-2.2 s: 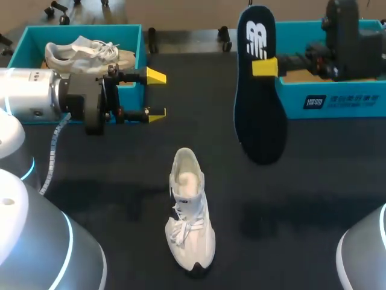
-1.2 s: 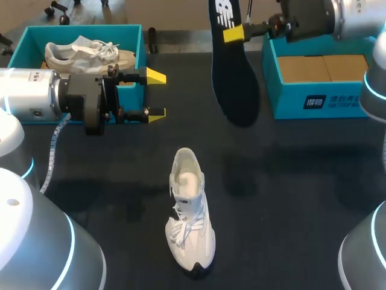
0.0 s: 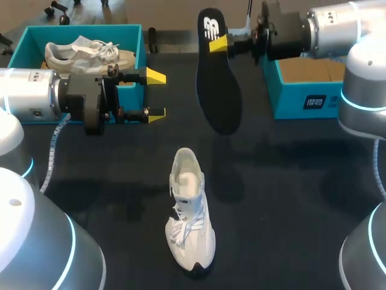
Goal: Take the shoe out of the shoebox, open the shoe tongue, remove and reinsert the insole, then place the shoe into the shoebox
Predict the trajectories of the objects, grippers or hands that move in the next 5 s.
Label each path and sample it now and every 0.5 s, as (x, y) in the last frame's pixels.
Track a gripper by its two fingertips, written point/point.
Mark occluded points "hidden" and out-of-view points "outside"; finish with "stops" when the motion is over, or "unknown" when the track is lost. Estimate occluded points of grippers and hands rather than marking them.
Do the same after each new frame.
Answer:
black and blue insole: (218, 72) (216, 76) (204, 84) (198, 86) stops
robot's left gripper: (165, 81)/(165, 111) (165, 81)/(165, 111) (165, 81)/(165, 111) (166, 81)/(166, 110) (181, 77)/(182, 103) (198, 70)/(198, 96) (197, 73)/(197, 92) (196, 76)/(196, 87) (201, 80)/(201, 85) (203, 80)/(202, 84) (201, 83)/(201, 85)
robot's right gripper: (210, 49)/(210, 49) (208, 52)/(208, 53) (196, 60)/(196, 61) (191, 61)/(191, 61) stops

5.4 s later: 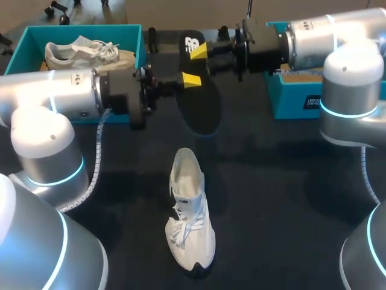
black and blue insole: (198, 84) (178, 88) (158, 92) (152, 85) (148, 77) (145, 68) (150, 73) (153, 78) (158, 89) (164, 99) (169, 102)
robot's left gripper: (200, 82)/(200, 84) (180, 85)/(180, 87) (159, 87)/(159, 90) (156, 84)/(156, 87) (144, 67)/(144, 69) (150, 70)/(150, 72) (154, 75)/(154, 76) (156, 76)/(156, 76) (164, 81)/(163, 81) (167, 87)/(166, 86) (172, 89)/(171, 87)
robot's right gripper: (191, 57)/(192, 66) (198, 51)/(204, 79) (202, 52)/(207, 80) (202, 52)/(207, 80) (202, 52)/(207, 80) (202, 52)/(207, 80) (202, 52)/(207, 80) (202, 52)/(207, 80) (202, 52)/(207, 80) (201, 53)/(207, 80) (195, 47)/(210, 74)

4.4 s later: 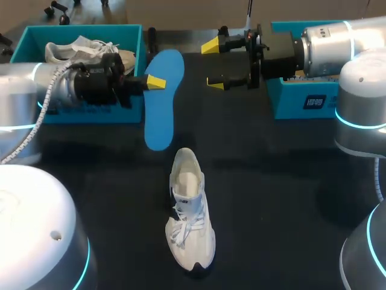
black and blue insole: (162, 98) (169, 102) stops
robot's right gripper: (202, 52)/(207, 80) (197, 51)/(210, 78) (184, 28)/(207, 56) (164, 18)/(200, 40) (152, 24)/(195, 32) (142, 28)/(186, 31) (151, 22)/(194, 33) (172, 35)/(208, 54) (177, 39)/(203, 66) (183, 45)/(200, 76) (184, 55)/(195, 86)

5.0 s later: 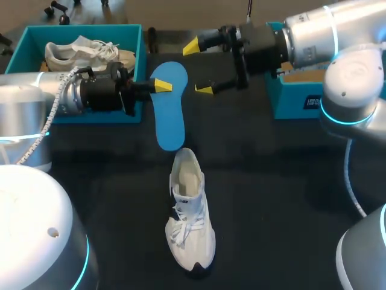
black and blue insole: (169, 105) (162, 92) (158, 84) (151, 73) (144, 69) (142, 72) (143, 73) (144, 74) (140, 76) (141, 80) (147, 81)
robot's left gripper: (172, 90)/(171, 88) (167, 81)/(166, 79) (159, 80)/(159, 79) (158, 73)/(158, 74) (145, 76)/(145, 78) (149, 79)/(149, 81) (150, 79)/(149, 82) (149, 76)/(149, 79) (142, 73)/(142, 76) (144, 78)/(144, 81) (150, 79)/(151, 81)

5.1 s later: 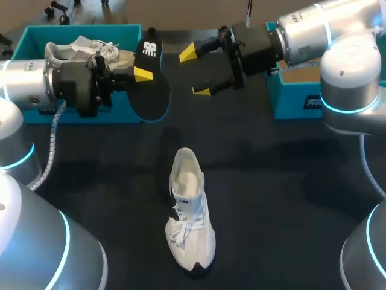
black and blue insole: (148, 81) (159, 79) (166, 77) (166, 77) (165, 79) (167, 80) (173, 80) (174, 83) (177, 88) (181, 90) (185, 94)
robot's left gripper: (152, 77)/(152, 79) (161, 74)/(161, 76) (167, 74)/(167, 76) (167, 74)/(168, 76) (165, 74)/(165, 76) (162, 74)/(163, 83) (143, 77)/(137, 107) (142, 81)/(132, 112) (128, 85)/(117, 121) (127, 88)/(116, 124) (124, 96)/(114, 133)
robot's right gripper: (180, 61)/(192, 89) (171, 72)/(181, 94) (164, 83)/(170, 95) (163, 85)/(168, 95) (165, 87)/(168, 94) (167, 88)/(167, 89) (176, 93)/(176, 94) (176, 96)/(177, 97) (182, 103)/(182, 103) (184, 104)/(184, 105) (188, 113)/(188, 114)

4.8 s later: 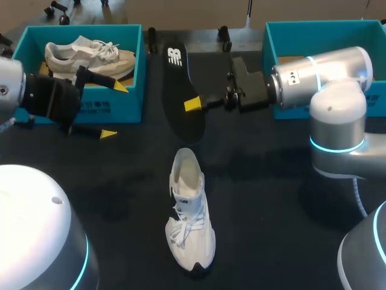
black and blue insole: (182, 92) (189, 97) (193, 101) (195, 104) (189, 108) (181, 115) (180, 120) (180, 120) (180, 120) (180, 121) (181, 124)
robot's left gripper: (125, 93)/(115, 130) (122, 99)/(113, 136) (122, 109)/(113, 143) (127, 119)/(120, 150) (130, 138)/(123, 166) (137, 148)/(129, 175) (138, 154)/(129, 181) (147, 163)/(140, 189) (150, 167)/(145, 195) (155, 171)/(149, 198) (156, 171)/(150, 198)
robot's right gripper: (185, 108)/(186, 109) (193, 117)/(193, 118) (196, 121)/(196, 122) (198, 125)/(198, 125) (192, 130)/(192, 130) (183, 138)/(184, 138) (182, 140)/(182, 139) (183, 141)/(183, 141) (184, 142)/(184, 141) (183, 143)/(183, 143) (183, 146)/(183, 146)

